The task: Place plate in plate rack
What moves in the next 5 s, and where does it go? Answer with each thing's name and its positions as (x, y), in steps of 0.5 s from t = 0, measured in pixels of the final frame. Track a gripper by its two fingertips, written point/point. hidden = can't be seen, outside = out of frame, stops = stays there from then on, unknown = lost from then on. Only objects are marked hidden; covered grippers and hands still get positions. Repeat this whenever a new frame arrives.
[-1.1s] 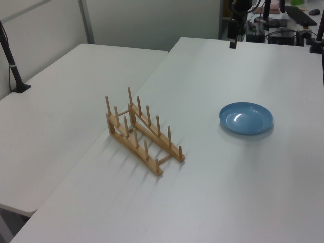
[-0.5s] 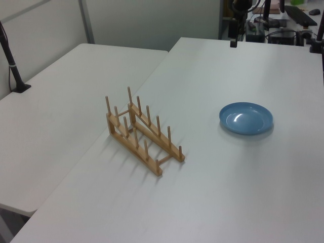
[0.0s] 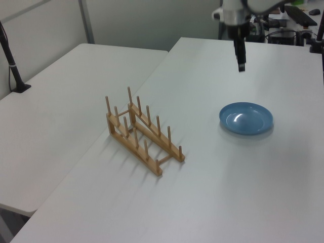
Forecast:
blue plate: (246, 118) (246, 118) (246, 118) (245, 118) (228, 100) (200, 82) (161, 80) (145, 93) (146, 109) (146, 112) (147, 115)
gripper: (240, 59)/(242, 71) (238, 87)/(242, 95) (239, 99)/(241, 104) (238, 103)/(239, 104) (225, 82)/(225, 82) (205, 60)/(205, 60) (169, 55)/(169, 56) (157, 68)/(157, 69) (158, 82)/(158, 83) (158, 85)/(158, 87) (156, 83)/(156, 87)

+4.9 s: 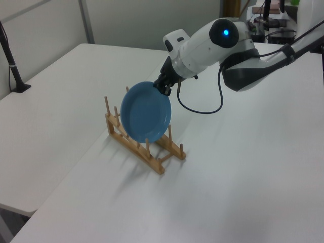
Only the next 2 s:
blue plate: (146, 112) (152, 121) (152, 125) stops
gripper: (156, 84)/(156, 85) (159, 75)/(155, 92) (166, 69)/(159, 90) (204, 50)/(196, 65) (235, 29)/(228, 39)

